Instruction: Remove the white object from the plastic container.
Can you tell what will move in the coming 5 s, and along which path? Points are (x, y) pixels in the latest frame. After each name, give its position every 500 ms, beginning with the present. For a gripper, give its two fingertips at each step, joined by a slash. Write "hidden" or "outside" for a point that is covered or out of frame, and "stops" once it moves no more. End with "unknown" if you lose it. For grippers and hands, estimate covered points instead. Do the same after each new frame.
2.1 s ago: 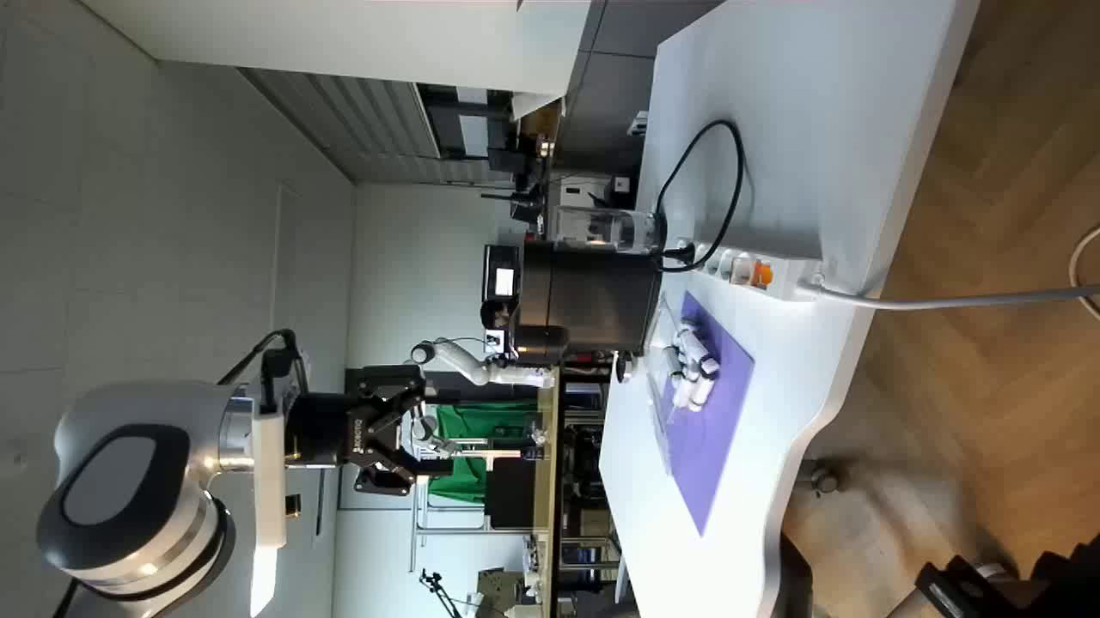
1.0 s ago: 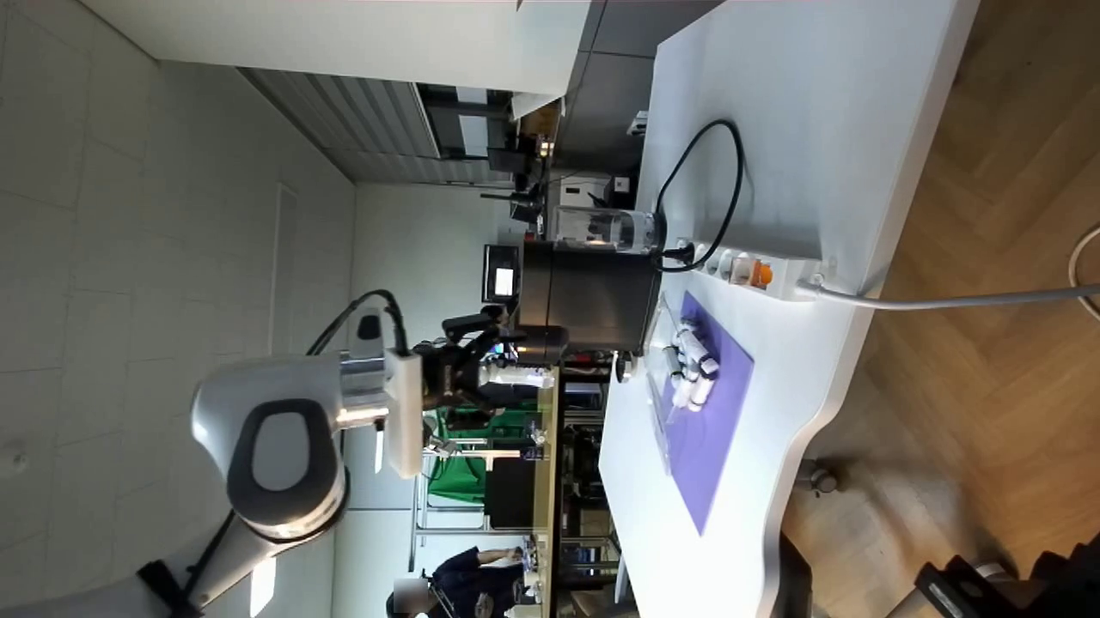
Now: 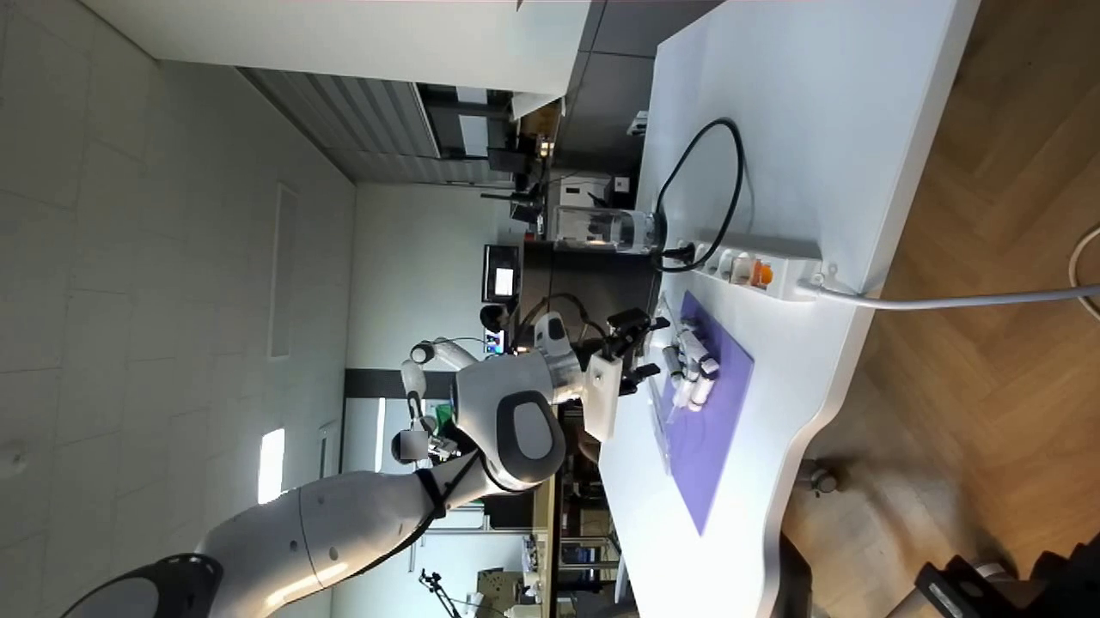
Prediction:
small white cylinder: (674, 360) (674, 360) (673, 358) (671, 357) (671, 356) (670, 355) (671, 355) (672, 354) (672, 353) (659, 369) (631, 407)
gripper: (667, 322)/(659, 366) (671, 336)/(664, 373) (673, 353)/(670, 368) (666, 358)/(665, 358) (646, 338)/(642, 352) (668, 332)/(657, 363) (677, 342)/(663, 377) (680, 350)/(674, 367) (678, 354)/(675, 363) (666, 348)/(663, 357) (615, 359)/(613, 367)

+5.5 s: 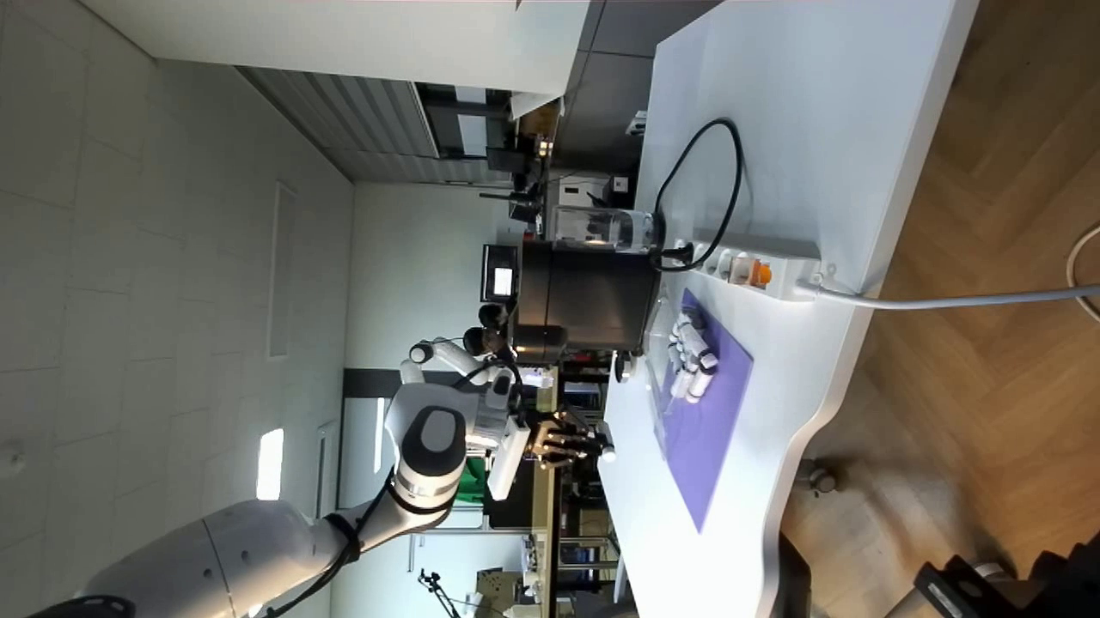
small white cylinder: (605, 441) (644, 511) (657, 527) (659, 535) (663, 540) (669, 540) (676, 522) (672, 506) (674, 502) (677, 500) (677, 510)
gripper: (607, 440)/(603, 449) (643, 513)/(639, 523) (656, 525)/(651, 537) (658, 534)/(654, 547) (657, 535)/(653, 548) (669, 537)/(665, 549) (676, 519)/(673, 531) (675, 507)/(672, 518) (676, 501)/(672, 511) (679, 501)/(675, 511) (683, 492)/(671, 519)

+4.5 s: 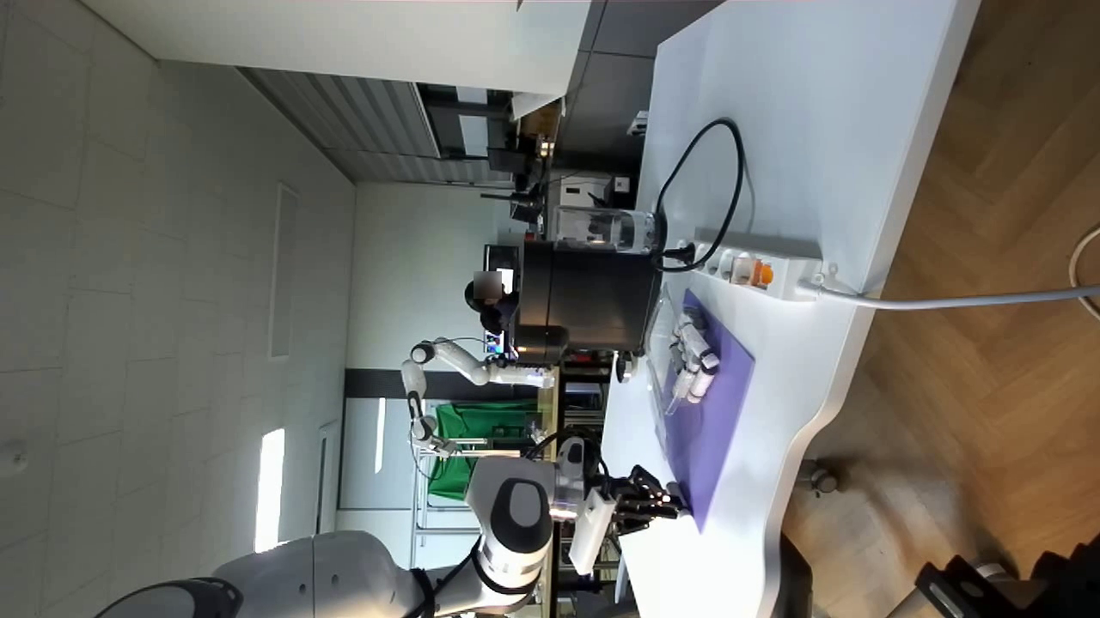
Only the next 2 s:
small white cylinder: (677, 500) (677, 511) (676, 520) stops
gripper: (679, 501)/(675, 511) (682, 491)/(670, 519) (678, 485)/(662, 523) (672, 501)/(655, 540) (672, 510)/(654, 551)

